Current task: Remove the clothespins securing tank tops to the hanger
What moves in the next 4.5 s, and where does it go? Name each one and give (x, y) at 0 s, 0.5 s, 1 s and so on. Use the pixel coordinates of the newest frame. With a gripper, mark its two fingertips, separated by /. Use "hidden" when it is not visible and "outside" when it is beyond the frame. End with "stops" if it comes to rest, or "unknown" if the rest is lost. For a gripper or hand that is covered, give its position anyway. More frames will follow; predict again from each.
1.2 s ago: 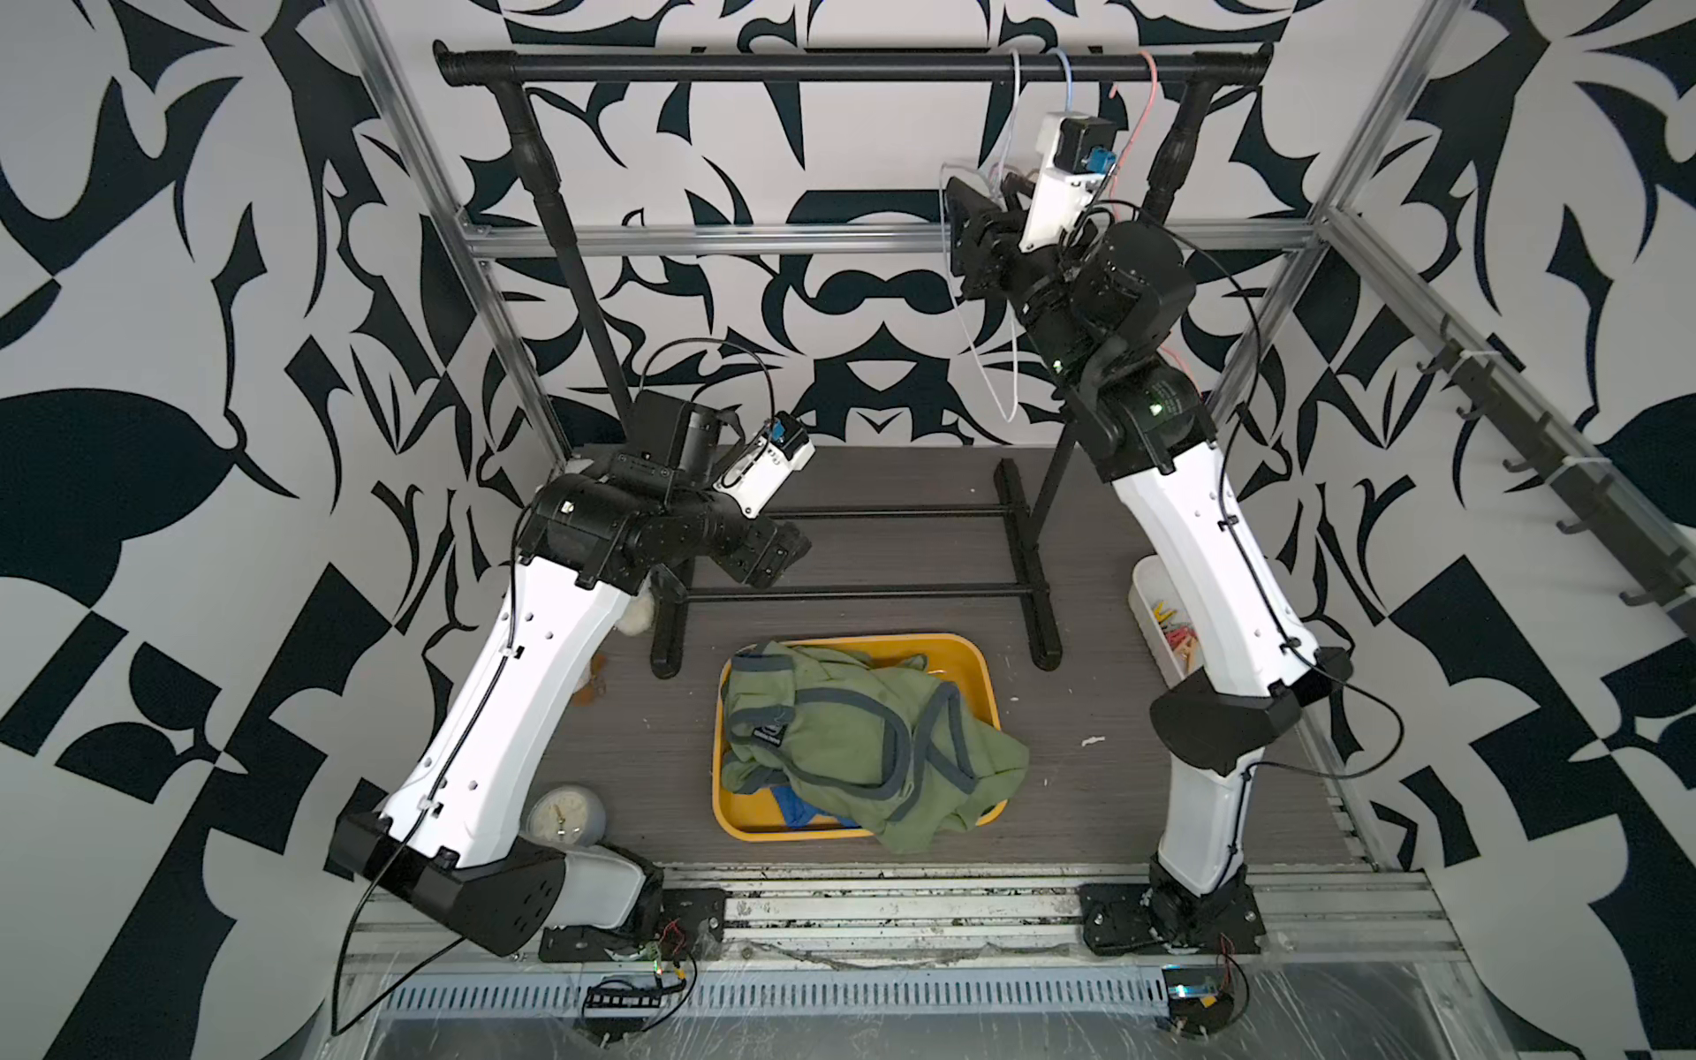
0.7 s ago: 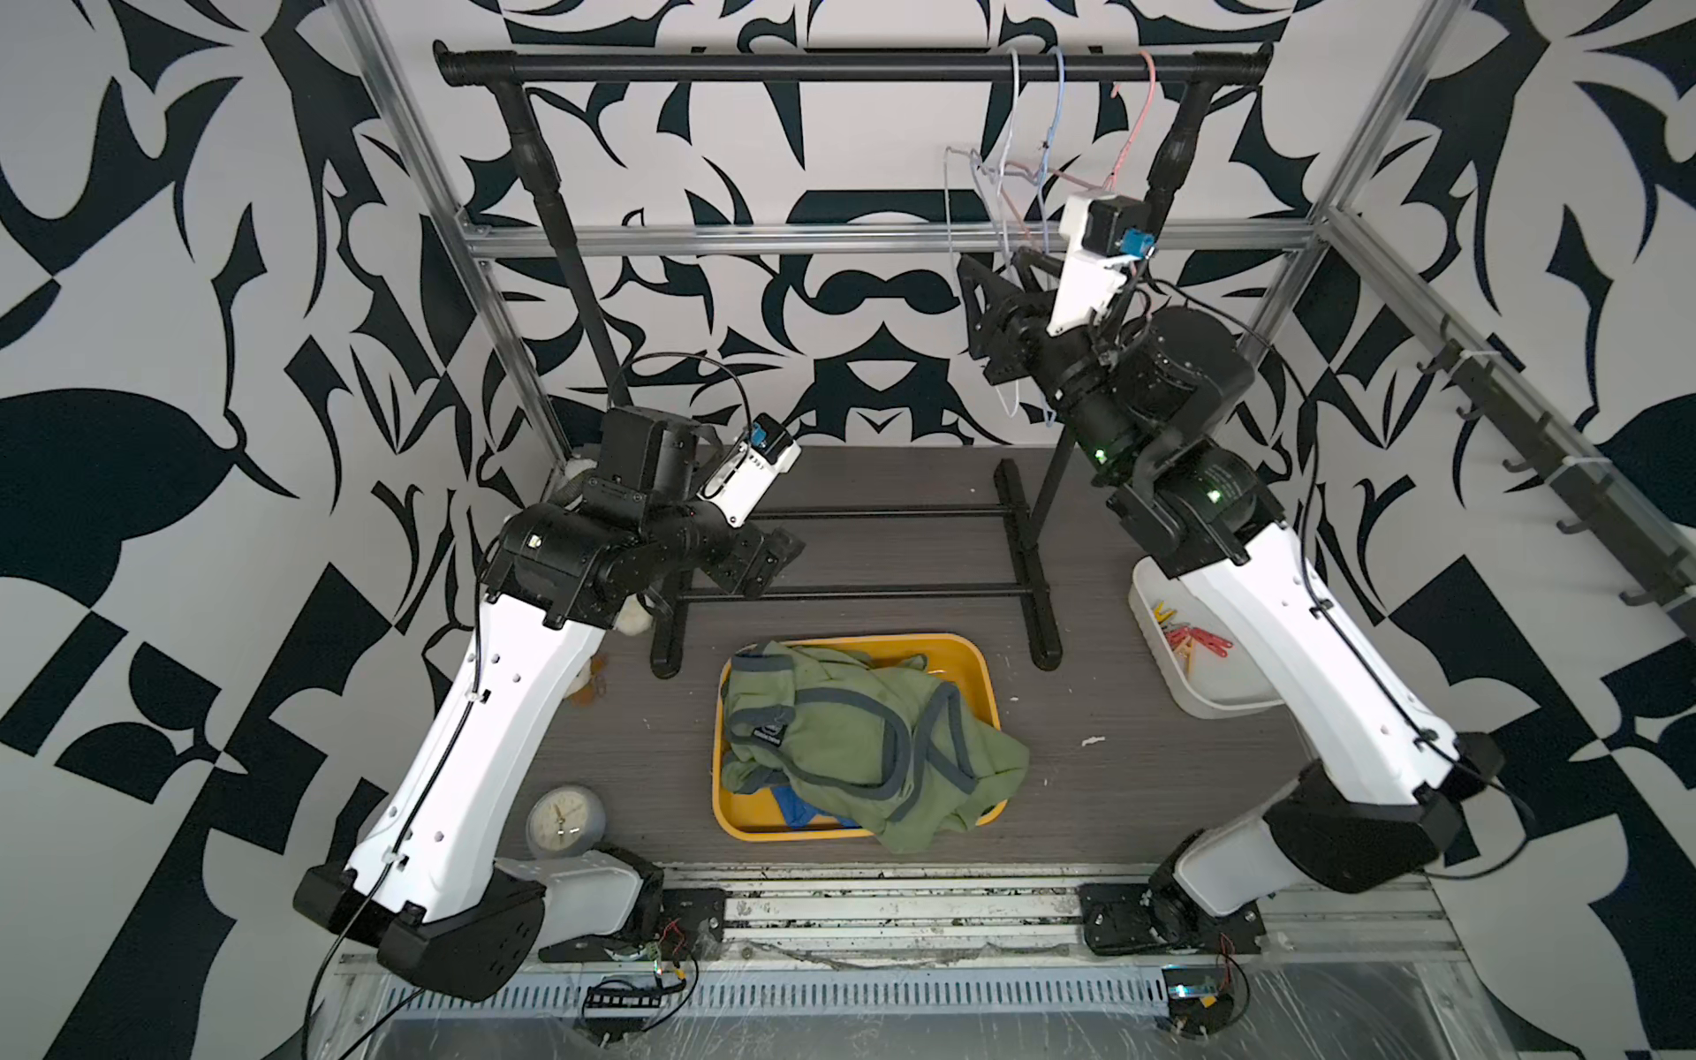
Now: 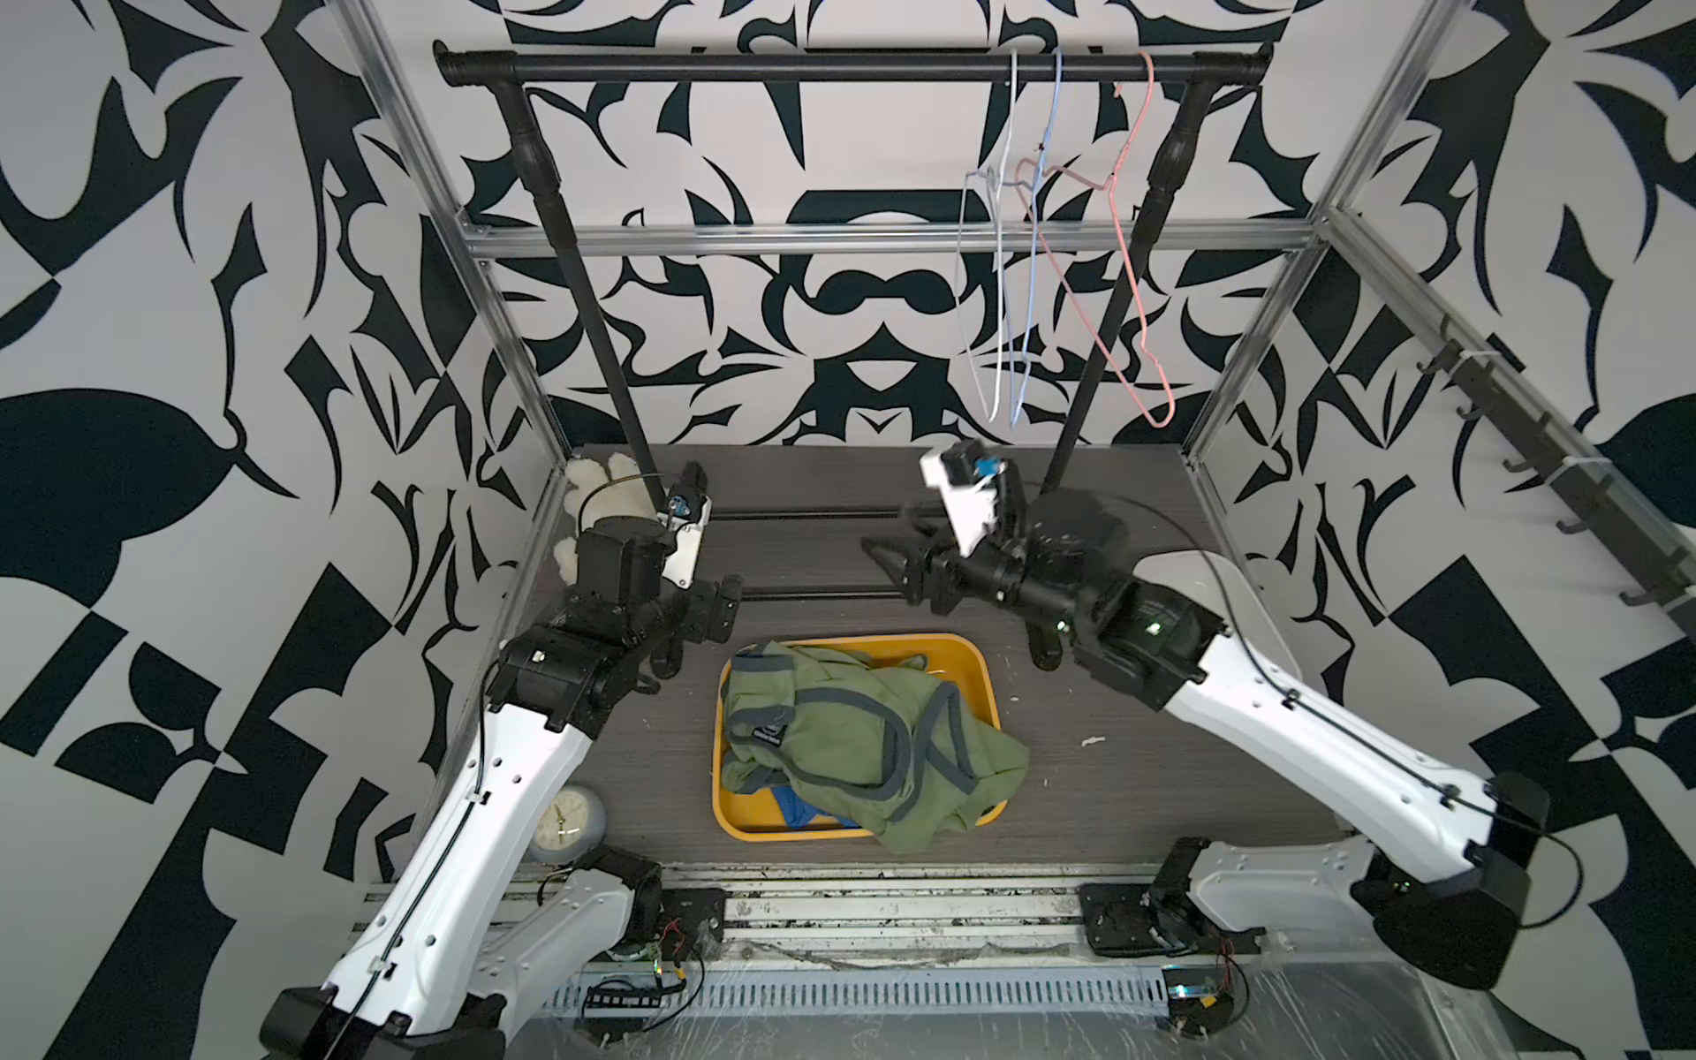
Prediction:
robot's left gripper: (657, 555)/(732, 579) (614, 606)/(685, 604) (617, 626)/(680, 618) (617, 598)/(678, 590) (619, 604)/(679, 595) (619, 604)/(679, 595) (619, 604)/(679, 595) (620, 599)/(681, 592) (617, 591)/(679, 583) (637, 608)/(697, 607)
robot's right gripper: (866, 541)/(898, 514) (945, 619)/(991, 597) (1101, 625)/(1155, 632) (1082, 615)/(1130, 616) (1085, 603)/(1151, 611) stops

